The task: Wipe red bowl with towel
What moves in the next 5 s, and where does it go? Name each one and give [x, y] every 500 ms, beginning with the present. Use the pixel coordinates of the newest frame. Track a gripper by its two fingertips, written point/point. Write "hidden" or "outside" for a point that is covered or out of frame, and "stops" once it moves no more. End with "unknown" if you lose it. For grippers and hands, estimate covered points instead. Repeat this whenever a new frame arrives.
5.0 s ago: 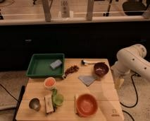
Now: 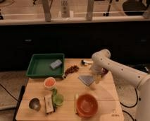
robot's right gripper: [97, 84]/[90, 71] [97, 84]/[90, 72] [96, 85]/[89, 73] [96, 85]/[89, 74] [95, 85]/[89, 75] [93, 82]/[90, 78] [93, 79]/[92, 78] [94, 80]/[93, 79] [96, 85]/[90, 76] [95, 83]/[86, 72] [93, 84]/[86, 72]

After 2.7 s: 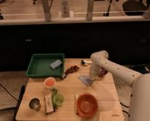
robot's right gripper: [92, 81]/[91, 79] [93, 79]/[93, 78] [94, 82]/[91, 78] [96, 84]/[88, 74] [94, 83]/[86, 72] [93, 84]/[85, 73] [91, 83]/[86, 76] [89, 81]/[89, 80] [89, 79]/[89, 79] [89, 78]/[89, 78] [91, 79]/[90, 78]

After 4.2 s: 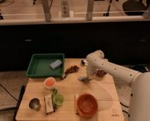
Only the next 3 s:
gray towel: [85, 79] [86, 79] [86, 81] [87, 85] [87, 90] [86, 96] [85, 101]
robot's right gripper: [89, 79]/[89, 78] [90, 78]/[90, 78] [92, 79]/[91, 79] [92, 84]/[92, 83] [92, 89]/[91, 88] [91, 96]/[90, 95] [91, 100]/[90, 99]

